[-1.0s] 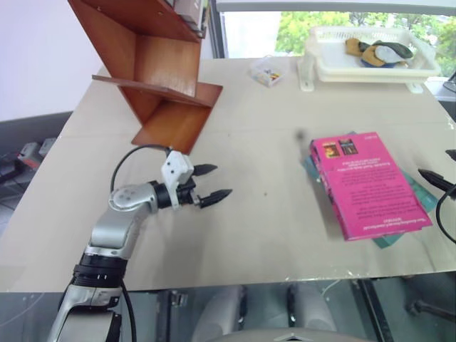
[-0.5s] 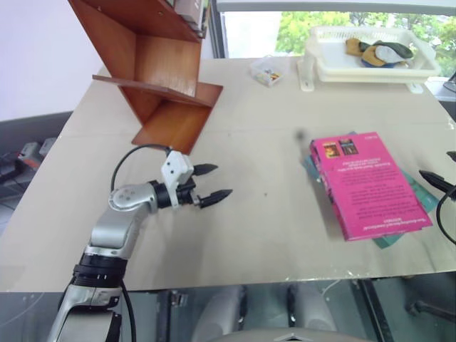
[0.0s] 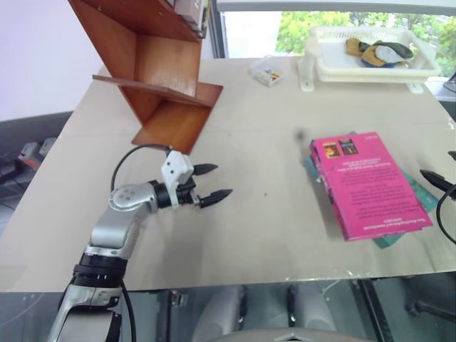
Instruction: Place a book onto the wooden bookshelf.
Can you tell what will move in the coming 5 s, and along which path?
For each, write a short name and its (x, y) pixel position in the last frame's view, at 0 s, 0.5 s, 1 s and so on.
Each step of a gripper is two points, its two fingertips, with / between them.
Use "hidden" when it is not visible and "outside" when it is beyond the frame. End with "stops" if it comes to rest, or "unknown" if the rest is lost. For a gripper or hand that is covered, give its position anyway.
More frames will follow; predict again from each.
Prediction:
pink hardcover book: (368, 184) (368, 184) (352, 184) (336, 183) (315, 184) (306, 185) (298, 186) (295, 186) (300, 187) (302, 186) (291, 163)
teal paperback book: (369, 187) (369, 187) (356, 186) (343, 186) (325, 186) (317, 188) (308, 189) (306, 190) (311, 191) stops
left gripper: (218, 167)/(232, 190) (219, 164)/(234, 188) (218, 164)/(229, 192) (218, 164)/(224, 195) (219, 165)/(223, 196) (224, 171)/(231, 193) (228, 178)/(239, 190) (239, 185)/(244, 182) (255, 196)/(256, 181) (266, 201)/(270, 190) (257, 183)/(260, 178)
right gripper: (420, 170)/(447, 152) (420, 173)/(447, 155) (401, 175)/(422, 159) (382, 178)/(396, 163) (363, 179)/(373, 163) (371, 182)/(388, 164) (380, 185)/(402, 164) (393, 190)/(412, 161) (385, 198)/(397, 162) (384, 204)/(396, 167) (387, 201)/(398, 164)

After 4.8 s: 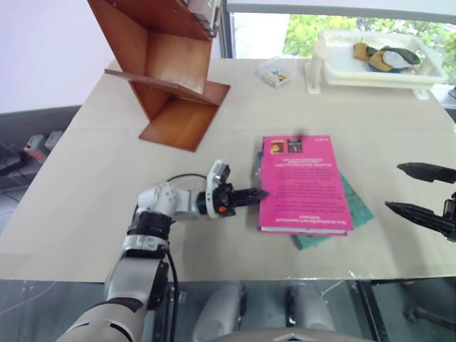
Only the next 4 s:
pink hardcover book: (303, 184) (274, 132) (283, 90) (248, 64) (218, 50) (195, 45) (178, 54) (161, 65) (144, 77)
teal paperback book: (313, 191) (310, 190) (310, 190) (309, 190) (306, 189) stops
left gripper: (266, 199)/(269, 193) (244, 160)/(247, 155) (236, 114)/(234, 106) (205, 75)/(202, 67) (173, 55)/(170, 47) (146, 49)/(144, 40) (126, 58)/(123, 36) (107, 69)/(102, 31) (88, 81)/(82, 26)
right gripper: (385, 203)/(397, 166) (390, 197)/(400, 162) (425, 172)/(423, 143) outside outside outside outside outside outside

